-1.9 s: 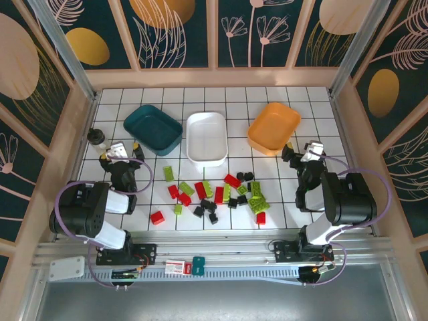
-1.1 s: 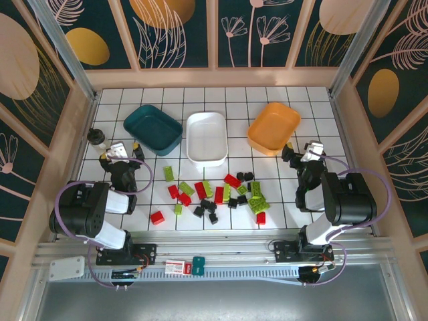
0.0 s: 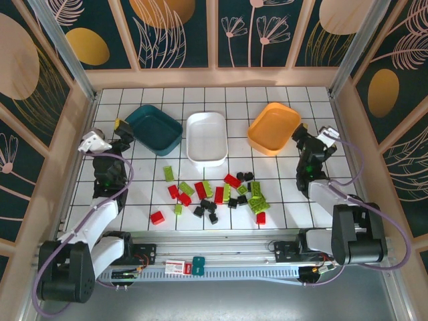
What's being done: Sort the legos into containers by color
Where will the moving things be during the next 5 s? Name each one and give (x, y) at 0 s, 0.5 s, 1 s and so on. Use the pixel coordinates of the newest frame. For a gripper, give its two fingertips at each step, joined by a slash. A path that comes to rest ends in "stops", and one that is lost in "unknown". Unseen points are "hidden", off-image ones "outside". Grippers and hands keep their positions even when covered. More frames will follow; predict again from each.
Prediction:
orange container: (274, 128) (274, 128) (274, 128) (271, 129) (260, 132) stops
robot's left gripper: (95, 133)/(116, 120) (123, 124)/(137, 109) (153, 119)/(170, 111) (172, 129)/(186, 125) (188, 135)/(201, 131) (182, 125)/(198, 120) (167, 141)/(185, 136) (165, 154)/(183, 148) (165, 154)/(183, 148) (161, 155)/(178, 147) (151, 162)/(170, 154)
robot's right gripper: (307, 126)/(327, 140) (280, 121)/(298, 131) (249, 122)/(264, 125) (237, 128)/(250, 130) (221, 140)/(233, 141) (225, 127)/(242, 128) (246, 172)/(263, 174) (247, 183)/(262, 185) (250, 185)/(256, 185) (249, 130)/(255, 131) (247, 128)/(260, 131)

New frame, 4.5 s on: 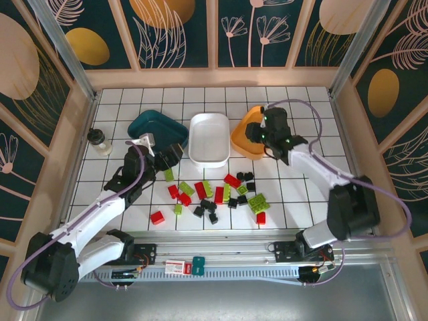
long green lego brick: (169, 173) (169, 173) (169, 173) hidden hidden hidden (253, 132) (252, 135) stops
robot's left gripper: (160, 155)/(178, 147) (151, 163)/(170, 154) (158, 175)/(173, 169) (158, 172)/(173, 169) (160, 173)/(167, 171) (192, 139)/(199, 138) (244, 124)/(252, 124) (243, 119)/(262, 119) (203, 134)/(223, 135) (168, 162)/(189, 160) (160, 167)/(181, 163)
robot's right gripper: (249, 129)/(255, 130) (247, 127)/(260, 130) (242, 139)/(255, 141) (245, 136)/(258, 138) (246, 141)/(259, 144) (254, 145)/(267, 148) (262, 153)/(275, 157) (261, 157)/(274, 161) (233, 179)/(247, 178) (203, 186)/(215, 182) (203, 187)/(211, 183)

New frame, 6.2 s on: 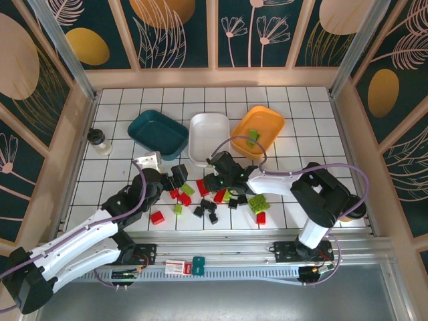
small red lego brick: (173, 191) (173, 191) (173, 191) (173, 191) hidden hidden hidden hidden hidden (213, 134) (213, 134)
robot's left gripper: (160, 169)/(182, 166) (160, 169)/(182, 166) (160, 169)/(182, 166) (160, 170)/(182, 166) (158, 176)/(178, 172) (163, 188)/(179, 185) (167, 190)/(176, 189) (182, 156)/(188, 155) (203, 130)/(209, 129) (196, 128)/(215, 126) (156, 173)/(178, 168)
robot's right gripper: (207, 182)/(214, 179) (208, 184)/(215, 181) (214, 169)/(218, 168) (253, 133)/(257, 133) (253, 126)/(265, 129) (252, 137)/(263, 139) (252, 136)/(264, 138) (246, 147)/(258, 148) (239, 168)/(251, 168) (233, 179)/(245, 177) (217, 181)/(229, 178)

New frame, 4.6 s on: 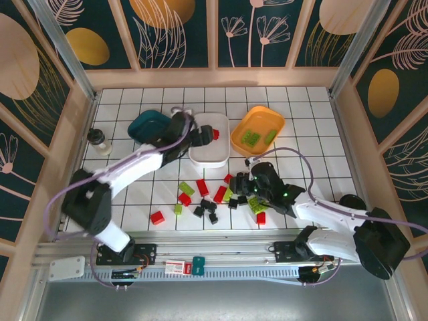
small red lego brick: (185, 199) (185, 199) hidden (185, 198) (191, 179) (204, 142) hidden (202, 144) stops
small red lego brick: (157, 217) (157, 217) (157, 217) (157, 217) (157, 217) (157, 217) (157, 217) (157, 217) (157, 217) (160, 213) (171, 192)
robot's left gripper: (188, 134)/(208, 131) (151, 175)/(173, 168) (144, 177)/(166, 169) (143, 179)/(165, 170) (143, 179)/(165, 171) (144, 178)/(166, 170) (135, 165)/(158, 156) (118, 161)/(141, 150) (119, 165)/(143, 154) (121, 165)/(145, 155) (123, 165)/(147, 154)
robot's right gripper: (231, 181)/(243, 179) (203, 184)/(215, 179) (180, 201)/(190, 193) (183, 203)/(191, 195) (188, 191)/(193, 187) (202, 142)/(208, 140) (187, 156)/(200, 149) (156, 218)/(166, 202) (152, 225)/(160, 208) (154, 221)/(158, 211) (166, 196)/(172, 188)

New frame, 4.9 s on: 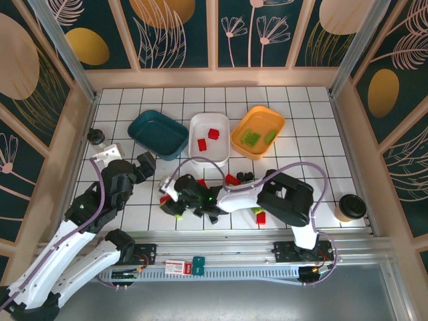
small red lego brick: (166, 201) (190, 156) (206, 148) (210, 157) (210, 159) (210, 159) hidden (210, 159) stops
long red lego brick: (203, 187) (203, 187) (203, 187) hidden hidden (203, 184) (208, 158) (214, 136) (218, 147) stops
robot's left gripper: (122, 165)/(146, 155) (129, 167)/(153, 158) (155, 176)/(177, 171) (187, 182)/(203, 183) (196, 182)/(211, 184) (202, 181)/(209, 182) (204, 141)/(210, 141) (210, 129)/(218, 128) (195, 125)/(217, 122) (168, 144)/(190, 140) (152, 162)/(174, 157)
robot's right gripper: (163, 204)/(168, 196) (193, 155)/(201, 150) (198, 138)/(211, 136) (217, 138)/(232, 137) (229, 141)/(245, 140) (234, 142)/(249, 141) (236, 149)/(252, 149) (222, 186)/(236, 182) (204, 220)/(219, 211) (210, 221)/(216, 217) (205, 202)/(209, 199)

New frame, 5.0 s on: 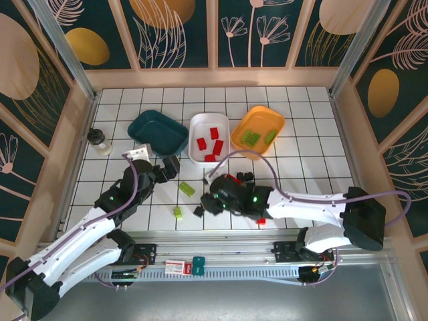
robot's left gripper: (151, 163)/(174, 157) (146, 175)/(167, 167) (154, 181)/(174, 176) (188, 196)/(205, 201) (196, 205)/(208, 210) (198, 203)/(210, 207) (193, 205)/(207, 211) (195, 209)/(206, 214) (189, 184)/(196, 185) (166, 137)/(171, 135) (162, 130)/(177, 123)
robot's right gripper: (205, 200)/(209, 197) (174, 139)/(178, 137) (169, 137)/(181, 134) (210, 143)/(222, 142) (218, 144)/(230, 143) (223, 140)/(236, 139) (226, 144)/(238, 143) (228, 141)/(240, 141) (229, 142)/(241, 141) (230, 150)/(243, 150) (212, 182)/(224, 176)

